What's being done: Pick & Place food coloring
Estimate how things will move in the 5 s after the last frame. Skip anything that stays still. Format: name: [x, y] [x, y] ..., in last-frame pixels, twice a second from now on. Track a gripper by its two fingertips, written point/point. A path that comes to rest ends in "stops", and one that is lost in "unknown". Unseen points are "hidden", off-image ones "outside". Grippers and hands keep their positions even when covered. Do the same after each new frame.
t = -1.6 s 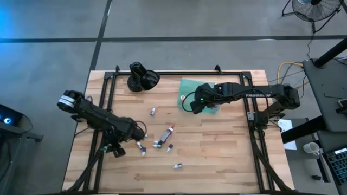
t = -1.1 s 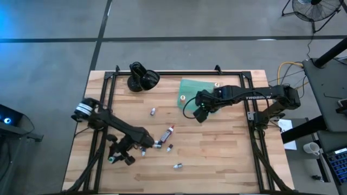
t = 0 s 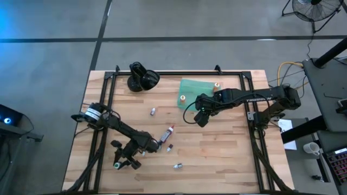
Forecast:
large green food coloring bottle: [118, 165] [120, 165] [121, 164] [122, 164] [123, 164] [124, 163] [128, 161] [130, 159] stops
robot's left gripper: [114, 166]/[117, 170] [117, 165]/[120, 169] [118, 166]/[120, 170] [118, 167]/[121, 170] [118, 167]/[121, 170] [120, 166]/[123, 169] [125, 162]/[127, 166] [127, 160]/[129, 165] [128, 156]/[132, 164] [141, 141]/[145, 149] [151, 125]/[159, 132]

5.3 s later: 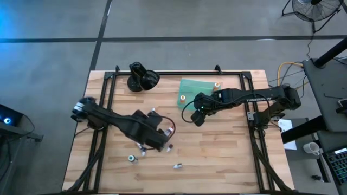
robot's left gripper: [152, 121]/[160, 128] [160, 118]/[165, 127] [162, 112]/[163, 125] [159, 120]/[154, 132] [143, 114]/[139, 124] [135, 108]/[133, 117] [133, 109]/[131, 119] [135, 110]/[134, 120] [135, 105]/[136, 114] stops
robot's right gripper: [196, 115]/[201, 110] [195, 115]/[200, 110] [195, 115]/[200, 110] [194, 115]/[199, 110] [194, 115]/[199, 110] [193, 115]/[198, 110] [193, 115]/[198, 110] [193, 115]/[198, 110] [193, 115]/[198, 110] [187, 112]/[193, 107] [171, 102]/[174, 96]

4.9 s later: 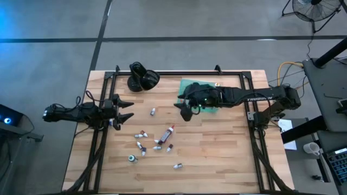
small dark bottle with white cap: [178, 166] [178, 166] [178, 166] [178, 166] hidden hidden hidden hidden hidden [187, 102] [187, 102]
robot's left gripper: [135, 105]/[136, 114] [135, 105]/[136, 114] [135, 106]/[136, 114] [135, 106]/[136, 114] [135, 106]/[136, 114] [135, 106]/[136, 115] [135, 106]/[136, 115] [135, 106]/[136, 115] [135, 106]/[136, 115] [135, 106]/[136, 115] [133, 103]/[131, 107]
robot's right gripper: [175, 105]/[178, 98] [166, 102]/[169, 99] [165, 141]/[168, 135] [181, 158]/[181, 149] [180, 170]/[177, 162] [178, 171]/[176, 162] [178, 164]/[177, 161] [190, 109]/[192, 108] [197, 95]/[200, 94] [195, 85]/[201, 82] [189, 94]/[194, 91]

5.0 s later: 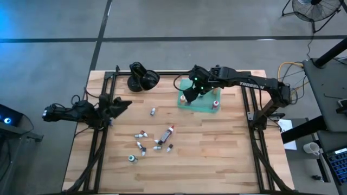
robot's left gripper: [133, 103]/[131, 107] [130, 95]/[128, 96] [136, 122]/[136, 124] [129, 126]/[129, 132] [131, 145]/[129, 153] [129, 152]/[127, 160] [132, 156]/[130, 164] [134, 154]/[132, 162] [133, 155]/[132, 160] [134, 155]/[133, 158] [146, 141]/[146, 144]
robot's right gripper: [189, 94]/[194, 91] [188, 99]/[193, 96] [188, 118]/[190, 111] [192, 117]/[194, 110] [194, 115]/[196, 108] [194, 115]/[195, 107] [194, 115]/[195, 107] [195, 115]/[195, 107] [194, 115]/[195, 107] [195, 115]/[195, 108] [207, 111]/[210, 106]

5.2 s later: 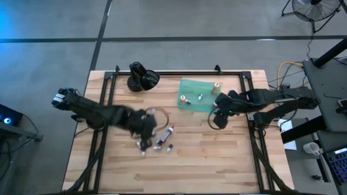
robot's left gripper: [153, 130]/[154, 133] [179, 84]/[180, 87] [184, 78]/[185, 81] [184, 79]/[185, 81] [185, 78]/[187, 82] [183, 76]/[185, 82] [178, 76]/[182, 81] [168, 96]/[171, 101] [168, 120]/[172, 125] [168, 128]/[173, 132] [170, 128]/[174, 132]
robot's right gripper: [214, 113]/[217, 108] [221, 111]/[225, 107] [221, 106]/[225, 103] [221, 105]/[225, 102] [221, 105]/[225, 103] [221, 105]/[226, 103] [221, 106]/[226, 103] [221, 108]/[226, 105] [221, 111]/[226, 107] stops

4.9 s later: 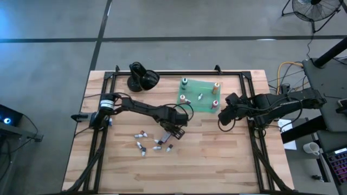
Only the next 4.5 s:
large red food coloring bottle: [167, 135] [169, 133] hidden [196, 126] hidden hidden hidden hidden hidden [194, 137]
robot's left gripper: [170, 128]/[175, 132] [176, 128]/[178, 130] [199, 116]/[201, 119] [199, 122]/[201, 125] [200, 132]/[201, 136] [198, 134]/[199, 137] [196, 133]/[197, 137] [193, 131]/[195, 139] [191, 133]/[194, 141] [183, 136]/[185, 145]
robot's right gripper: [221, 111]/[226, 108] [219, 112]/[223, 108] [219, 115]/[221, 109] [220, 125]/[222, 120] [202, 132]/[206, 130] [197, 136]/[201, 133] [197, 135]/[202, 132] [197, 134]/[201, 131] [197, 134]/[202, 131] [200, 138]/[202, 133]

